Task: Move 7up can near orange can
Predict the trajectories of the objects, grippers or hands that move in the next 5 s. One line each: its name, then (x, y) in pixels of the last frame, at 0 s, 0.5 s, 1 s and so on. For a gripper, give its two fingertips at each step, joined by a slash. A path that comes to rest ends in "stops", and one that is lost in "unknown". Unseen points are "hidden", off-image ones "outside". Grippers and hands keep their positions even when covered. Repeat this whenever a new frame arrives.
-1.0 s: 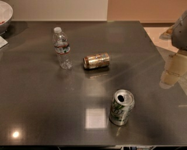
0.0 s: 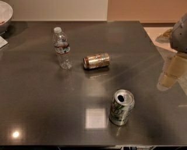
green and silver 7up can: (121, 108) (121, 108) (121, 108) (121, 107) (121, 107) (119, 104) (117, 95) (113, 81) (110, 70) (109, 67) (108, 66)
robot gripper: (156, 40)/(160, 89) (144, 49)/(155, 100) (129, 60)/(147, 114) (123, 72)/(137, 115) (117, 84)/(128, 116) (112, 88)/(121, 113) (110, 80)/(116, 101) (108, 67)/(111, 85) (106, 58)/(107, 73) (105, 55)/(106, 69) (106, 51)/(107, 71)

